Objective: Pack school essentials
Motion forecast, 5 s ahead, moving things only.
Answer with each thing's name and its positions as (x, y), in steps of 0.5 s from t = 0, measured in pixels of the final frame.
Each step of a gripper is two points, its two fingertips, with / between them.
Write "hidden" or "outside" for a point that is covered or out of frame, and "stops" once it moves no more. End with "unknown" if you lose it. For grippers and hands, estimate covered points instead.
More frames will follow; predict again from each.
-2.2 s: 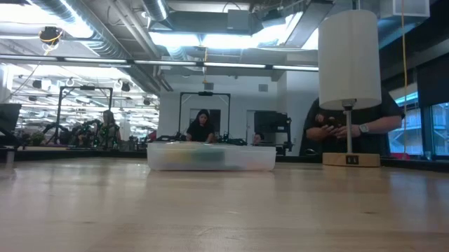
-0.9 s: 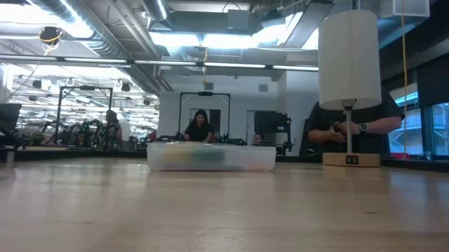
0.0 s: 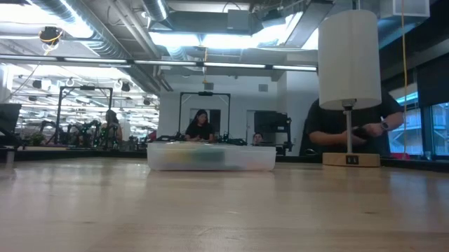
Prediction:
pink eraser: hidden hidden hidden (443, 153) (368, 99) (267, 95) (249, 118) (248, 131) (246, 133) stops
robot's right gripper: outside outside outside outside (361, 117)/(341, 121) (249, 99)/(244, 99) (242, 123)/(237, 121) (246, 146)/(240, 141) (241, 144)/(236, 140) (239, 143)/(235, 139) (241, 144)/(238, 141)

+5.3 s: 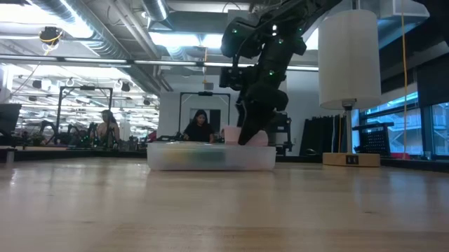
pink eraser: (246, 137) (247, 144) (247, 150) (247, 156) stops
robot's left gripper: outside outside outside outside outside outside (156, 14)/(155, 12) (159, 85)/(158, 85) (154, 117)/(153, 117) (174, 132)/(173, 133) (180, 145)/(179, 147)
robot's right gripper: (240, 144)/(236, 141) (243, 144)/(236, 141) (243, 144)/(237, 142) (241, 144)/(236, 141) (242, 124)/(237, 127) (242, 120)/(237, 119) (253, 124)/(250, 123) (242, 119)/(243, 119) (238, 125)/(238, 125) (242, 128)/(242, 128) (248, 147)/(249, 147)

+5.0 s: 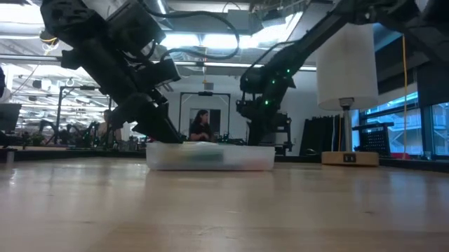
translucent plastic pencil box: (210, 156) (208, 156) (207, 156) (205, 155) (201, 151) (198, 147) (197, 153) (186, 156) (174, 157) (162, 157) (154, 157)
pink eraser: (246, 157) (245, 157) (244, 157) (243, 157) (241, 157) (239, 157) (237, 157) (234, 159) (224, 159) (212, 159) (206, 159)
robot's left gripper: (180, 145)/(179, 147) (178, 147)/(177, 149) (174, 151)/(173, 153) (167, 156)/(165, 158) (163, 158)/(161, 160) (160, 160)/(157, 161) (159, 160)/(156, 162) (146, 163)/(140, 163) (127, 165)/(117, 164) (129, 126)/(122, 126) (88, 122)/(89, 123)
robot's right gripper: (248, 147)/(249, 147) (246, 162)/(246, 162) (241, 162)/(242, 162) (238, 162)/(238, 162) (232, 153)/(232, 153) (228, 149)/(227, 149) (224, 149)/(223, 149) (229, 152)/(229, 152) (219, 148)/(219, 148) stops

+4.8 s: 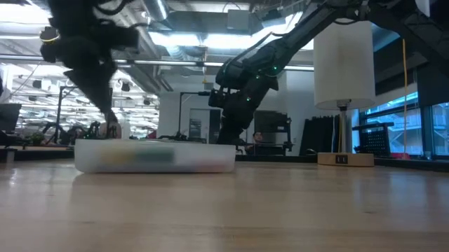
translucent plastic pencil box: (154, 157) (154, 157) (164, 157) (180, 157) (181, 157) (181, 157) (183, 157) (183, 157) (180, 157) stops
pink eraser: (206, 159) (206, 159) (215, 159) (231, 160) (231, 160) (232, 160) (235, 160) (235, 160) (232, 160) stops
robot's left gripper: (111, 112)/(109, 113) (73, 143)/(76, 145) (99, 146)/(102, 148) (117, 151)/(118, 152) (118, 151)/(119, 153) (123, 151)/(123, 152) (127, 149)/(127, 151) (132, 147)/(131, 149) (137, 145)/(135, 147) (126, 148)/(124, 151) (123, 157)/(121, 159)
robot's right gripper: (216, 149)/(216, 149) (217, 149)/(217, 149) (226, 155)/(226, 155) (232, 160)/(232, 160) (226, 156)/(226, 156) (226, 163)/(226, 163) (224, 158)/(224, 158) (229, 159)/(229, 159) (231, 161)/(231, 160) (228, 160)/(227, 160) (224, 163)/(224, 163)

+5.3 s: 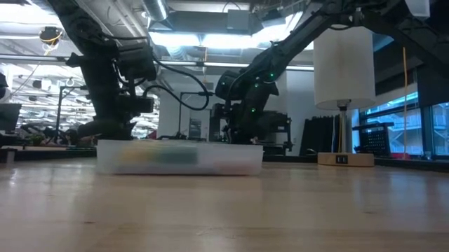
translucent plastic pencil box: (179, 157) (175, 156) (192, 156) (197, 153) (198, 148) (182, 149) (172, 146) (162, 145) (154, 155) (150, 159) (150, 159)
pink eraser: (231, 160) (226, 160) (241, 160) (246, 160) (248, 160) (233, 161) (217, 161) (202, 161) (194, 163) stops
robot's left gripper: (130, 157)/(128, 160) (132, 154)/(130, 157) (135, 153)/(133, 156) (141, 150)/(138, 153) (143, 138)/(140, 141) (138, 140)/(135, 143) (132, 142)/(129, 145) (131, 143)/(128, 145) (140, 140)/(137, 142) (140, 126)/(138, 129) (135, 130)/(133, 132)
robot's right gripper: (225, 163)/(225, 163) (226, 160)/(226, 160) (229, 161)/(229, 161) (232, 154)/(232, 154) (233, 150)/(233, 150) (232, 143)/(232, 143) (230, 137)/(229, 137) (225, 125)/(225, 125) (225, 125)/(225, 125) (229, 126)/(229, 126) (237, 132)/(236, 132)

